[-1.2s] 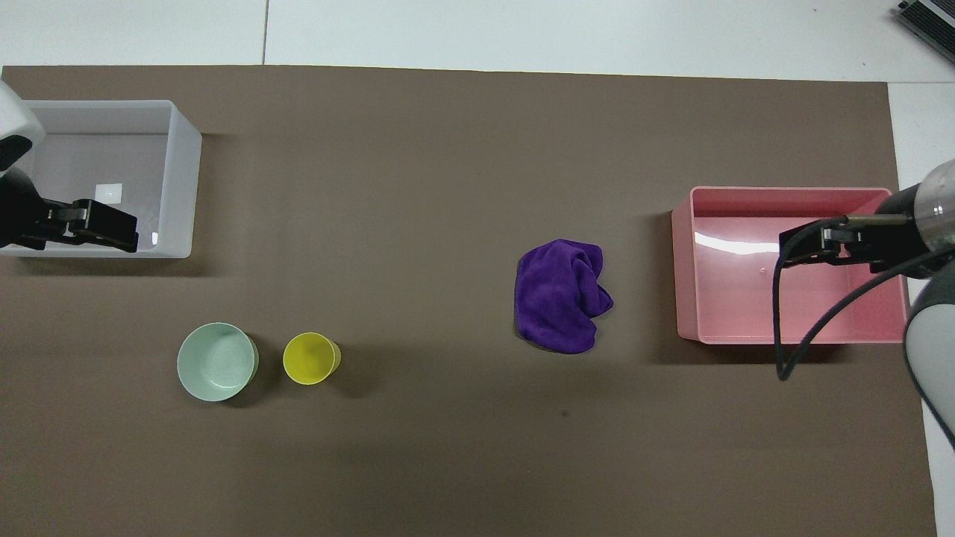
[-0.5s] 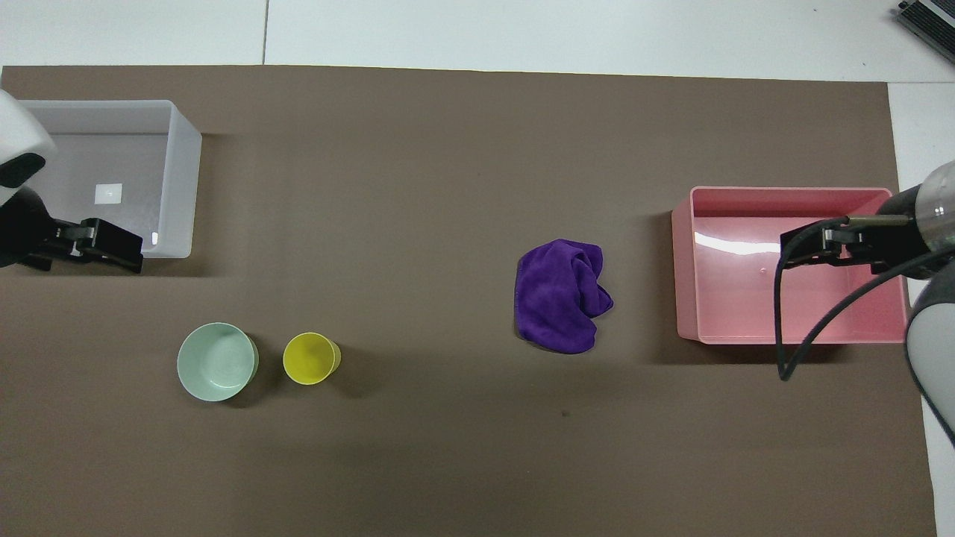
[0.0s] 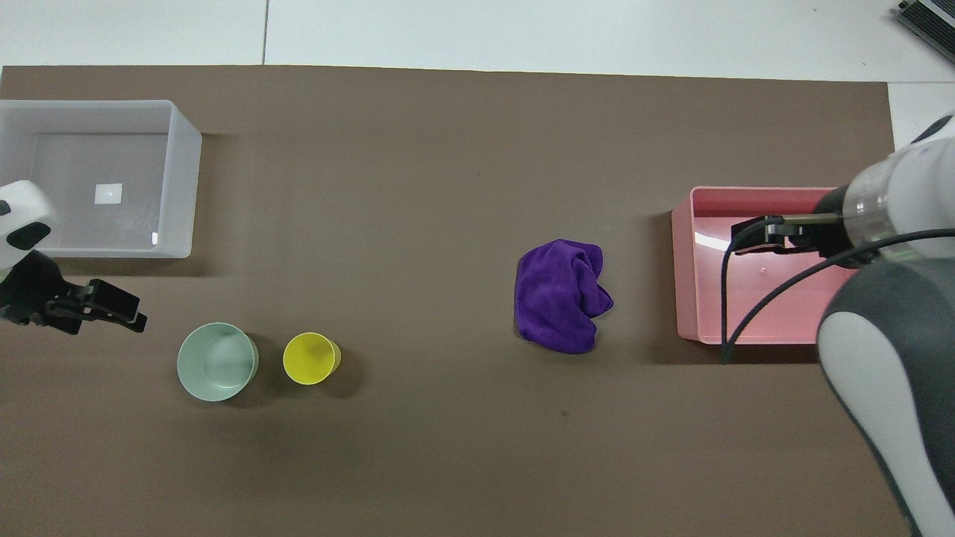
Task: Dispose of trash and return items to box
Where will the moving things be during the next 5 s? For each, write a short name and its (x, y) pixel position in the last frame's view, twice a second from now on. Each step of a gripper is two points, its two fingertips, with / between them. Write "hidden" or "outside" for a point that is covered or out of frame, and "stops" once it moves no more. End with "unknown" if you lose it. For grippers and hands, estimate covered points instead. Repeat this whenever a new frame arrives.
pale green bowl: (218, 361) (218, 361) (218, 361) (207, 362) (137, 281) (64, 169) (94, 176) (113, 184) stops
purple cloth: (561, 295) (561, 295) (561, 295) (561, 295) (576, 293) (615, 287) (705, 275) (791, 270) (811, 275) (760, 279) (748, 277)
robot's left gripper: (138, 321)/(76, 324) (188, 341)/(138, 346) (198, 367)/(188, 368) (154, 358)/(152, 358) (36, 244)/(33, 244) (48, 177)/(46, 177) (84, 195)/(82, 196) (89, 188)/(51, 194) (93, 173)/(33, 175) (204, 255)/(142, 247) (268, 333)/(212, 322)
robot's right gripper: (818, 247)/(740, 246) (692, 259)/(628, 260) (616, 259)/(561, 264) (590, 275)/(539, 278) (580, 276)/(564, 275) (641, 262)/(637, 261) (760, 247)/(755, 246) (828, 243)/(823, 242) (849, 245)/(844, 244) (877, 249)/(820, 242) (926, 253)/(843, 238)

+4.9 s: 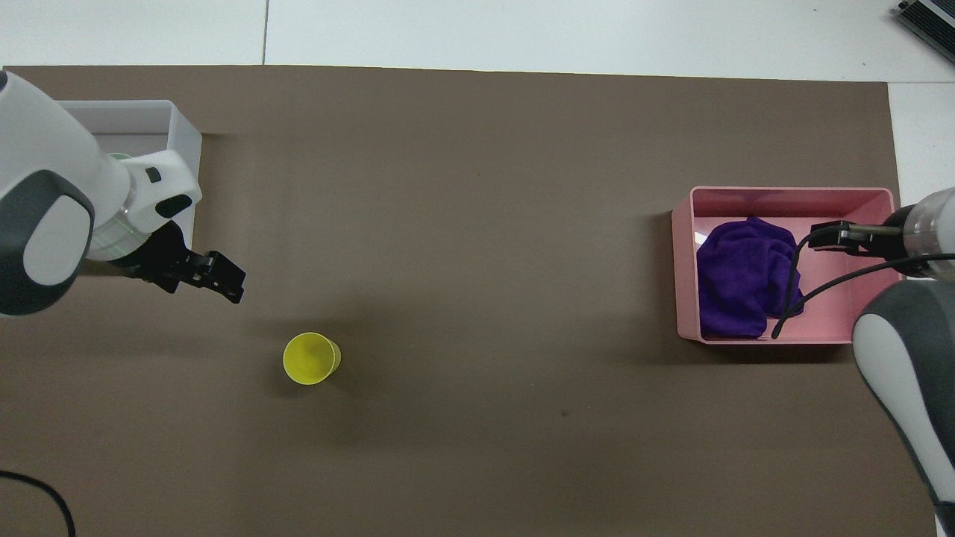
yellow cup: (312, 358) (312, 358) (311, 358) (303, 357) (281, 330) (177, 261) (105, 213) (96, 185) (109, 195) stops
robot's left gripper: (258, 323)/(200, 313) (290, 349)/(237, 336) (302, 353)/(253, 342) (289, 355)/(281, 353) (271, 328)/(268, 328) (129, 247)/(125, 247) (49, 188)/(46, 188) (70, 190)/(67, 191) (89, 204)/(82, 205) (80, 174)/(29, 176) (95, 180)/(22, 179)
robot's right gripper: (916, 254)/(835, 240) outside/(878, 231) outside/(868, 221) (953, 245)/(865, 226) (954, 257)/(866, 238) (952, 261)/(864, 242) (934, 260)/(849, 245) stops

